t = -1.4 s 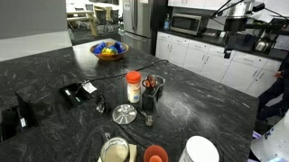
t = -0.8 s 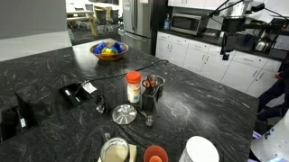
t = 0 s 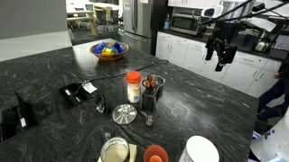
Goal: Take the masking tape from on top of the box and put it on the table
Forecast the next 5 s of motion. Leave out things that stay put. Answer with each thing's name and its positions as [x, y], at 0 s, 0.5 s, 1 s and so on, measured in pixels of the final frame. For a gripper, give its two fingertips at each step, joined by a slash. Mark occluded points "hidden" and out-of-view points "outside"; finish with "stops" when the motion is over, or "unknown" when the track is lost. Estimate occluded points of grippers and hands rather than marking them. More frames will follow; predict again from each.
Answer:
gripper: [208, 61]/[217, 71] [200, 64]/[209, 74] [163, 86]/[175, 101] [154, 88]/[165, 104] [146, 88]/[155, 105] [127, 102]/[137, 122] [108, 114]/[119, 137] [99, 127]/[112, 149] [100, 134]/[115, 154] [101, 136]/[115, 155] [105, 141]/[111, 150]

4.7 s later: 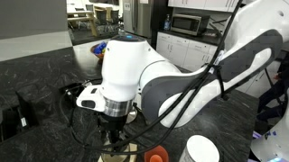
roll of masking tape: [115, 151] [110, 148] [105, 146] [118, 135] [144, 119] [170, 103] [182, 112] [190, 125] [195, 134] [200, 141] [201, 142]
gripper: [103, 138]/[113, 153] [107, 143]/[109, 147] [101, 140]/[103, 142] [96, 115]/[97, 117] [121, 90]/[122, 92] [165, 89]/[165, 90] [188, 94]/[188, 96] [187, 116]/[187, 118] [193, 127]/[193, 129] [197, 131]/[197, 134] [194, 122]/[196, 136]

